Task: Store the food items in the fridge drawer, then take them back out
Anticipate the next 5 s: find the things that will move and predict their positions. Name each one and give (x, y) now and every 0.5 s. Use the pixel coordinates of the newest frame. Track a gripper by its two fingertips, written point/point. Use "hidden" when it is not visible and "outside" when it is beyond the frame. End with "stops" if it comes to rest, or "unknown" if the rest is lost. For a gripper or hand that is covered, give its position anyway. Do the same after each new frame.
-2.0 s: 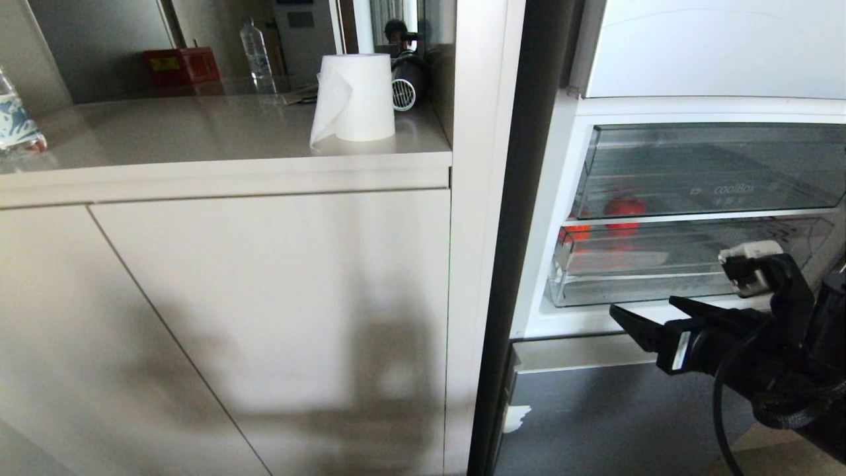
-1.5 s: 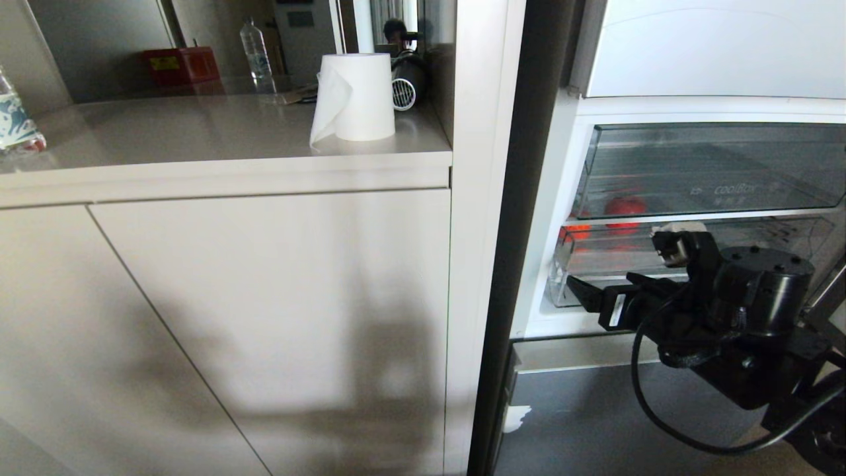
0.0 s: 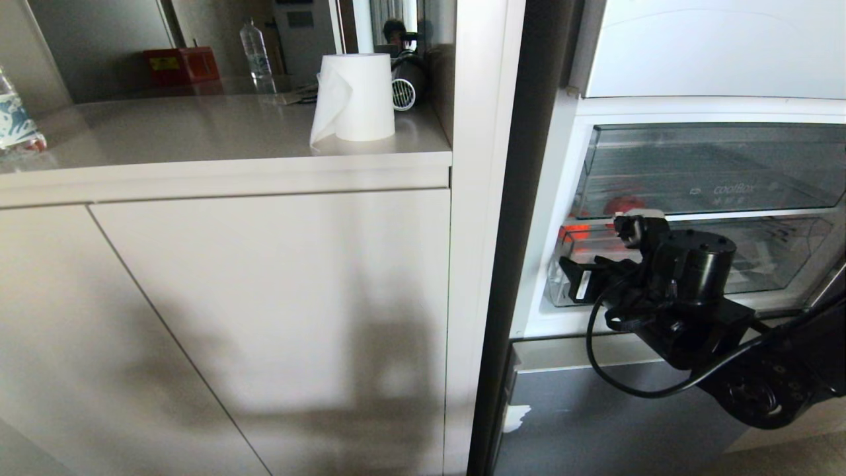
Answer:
clear plastic fridge drawer: (687, 259) (689, 260) (695, 265) (702, 270) (707, 274) stops
small orange pumpkin: (576, 226) (578, 227) (582, 233) (586, 239) (590, 243) (590, 243) (590, 243) (590, 243) (590, 243) (590, 243) (596, 250)
red apple: (624, 214) (626, 215) (632, 221) (637, 227) (641, 231) (641, 231) (641, 231) (641, 231) (641, 231) (641, 231) (652, 241)
robot's right gripper: (559, 258)/(591, 259) (563, 262)/(566, 262) (584, 283)/(586, 283) (602, 329)/(626, 327) (642, 302)/(698, 300) (701, 246)/(704, 247) (651, 241)/(652, 241) (665, 256)/(667, 256) (695, 250)/(697, 250) (661, 243)/(663, 243) (659, 266)/(660, 266)

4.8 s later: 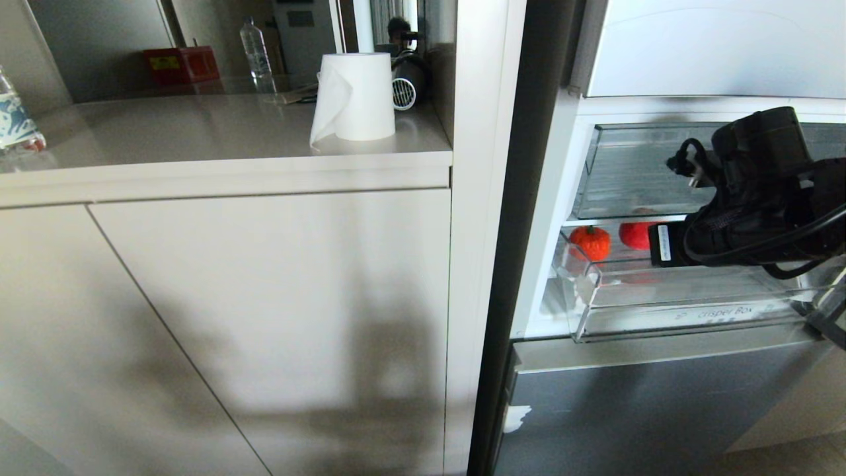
clear plastic fridge drawer: (707, 274) (714, 288) (720, 301) (725, 310) (729, 318) (733, 326) stops
small orange pumpkin: (590, 243) (605, 260) (618, 275) (624, 285) (632, 294) (641, 303) (641, 304) (641, 304) (641, 304) (642, 304) (646, 298)
red apple: (641, 231) (668, 257) (692, 287) (711, 326) (732, 343) (753, 360) stops
robot's right gripper: (651, 252)/(653, 252) (674, 286)/(675, 286) (710, 294)/(712, 294) (745, 312)/(747, 312) (799, 346)/(801, 346) (740, 302)/(742, 302) (690, 292)/(696, 292) (654, 287)/(700, 285) (619, 286)/(675, 284) (606, 294)/(665, 292) (613, 294)/(656, 293)

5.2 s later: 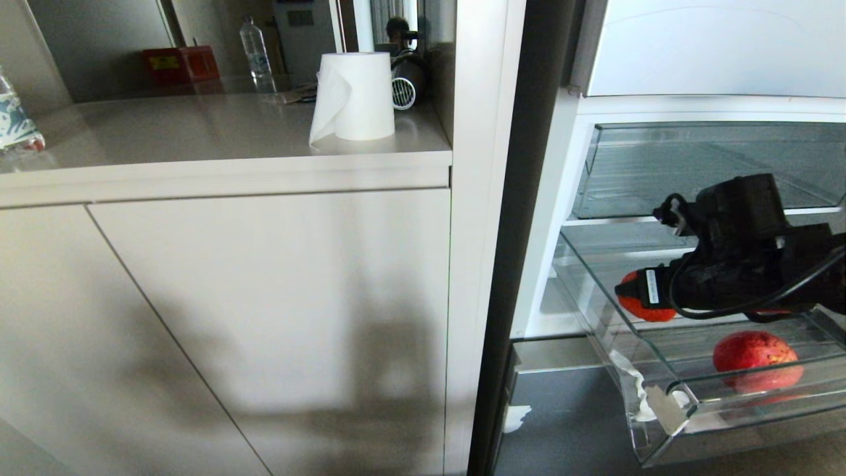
clear plastic fridge drawer: (734, 327) (734, 327) (734, 327) (734, 327) (734, 327) (734, 327) (734, 327) (733, 326) (728, 324) (606, 294) (474, 283)
small orange pumpkin: (648, 295) (768, 307) hidden hidden hidden hidden hidden hidden hidden hidden hidden
red apple: (755, 361) (755, 361) (753, 360) (752, 360) (752, 360) (752, 360) (752, 360) (752, 359) (748, 357) (620, 316) (499, 297)
robot's right gripper: (618, 286)/(662, 285) (704, 290)/(760, 287) outside outside outside outside outside outside outside stops

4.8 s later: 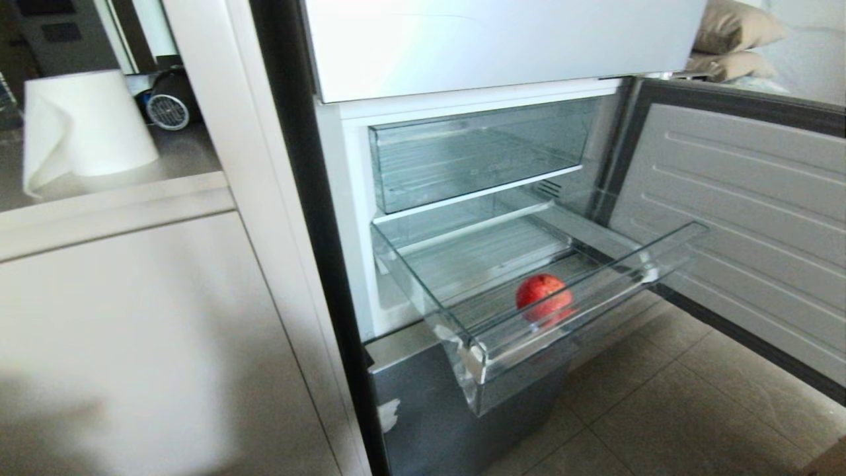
clear plastic fridge drawer: (522, 283) (402, 283) (374, 285) (365, 286) stops
red apple: (543, 300) (433, 293) (411, 293) stops

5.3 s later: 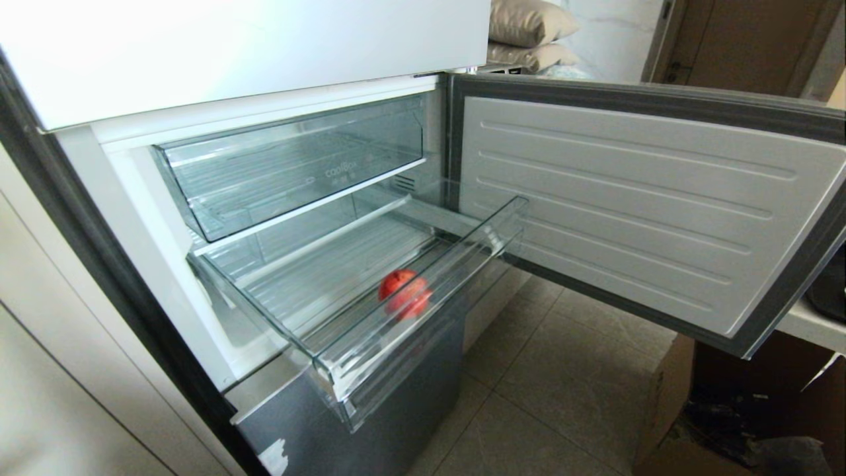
clear plastic fridge drawer: (365, 286) (365, 286) (365, 286) (365, 286) (365, 286) (365, 286) (365, 286) (365, 286) (424, 282) (550, 287) (598, 294)
red apple: (404, 294) (404, 294) (404, 294) (404, 294) (404, 294) (404, 294) (404, 294) (404, 294) (453, 291) (567, 303) (614, 315)

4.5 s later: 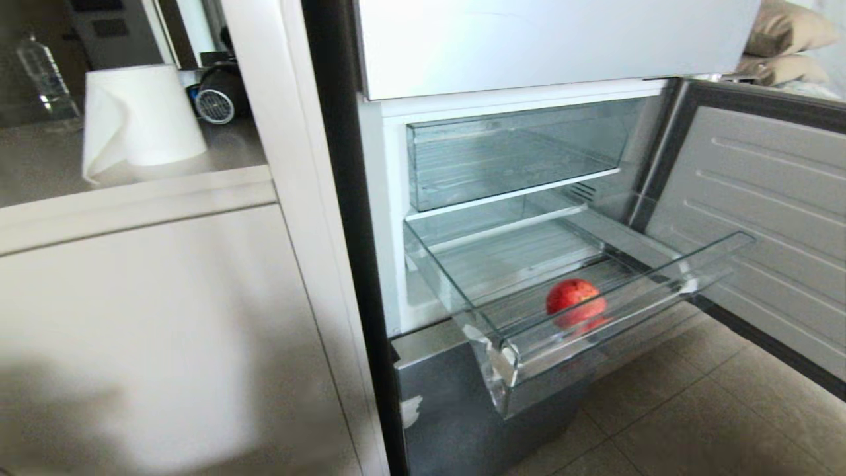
clear plastic fridge drawer: (558, 287) (601, 295) (645, 303) stops
red apple: (575, 304) (617, 315) (658, 326) (664, 328) (664, 328) (664, 328) (665, 329) (666, 329) (666, 331) (664, 328) (665, 309)
robot's right gripper: outside outside outside outside (749, 258)/(750, 258) (666, 271)/(668, 270) (644, 271)/(645, 271) (661, 290)/(663, 290) (668, 304)/(669, 304) (651, 295)/(653, 295) (647, 238)/(649, 238)

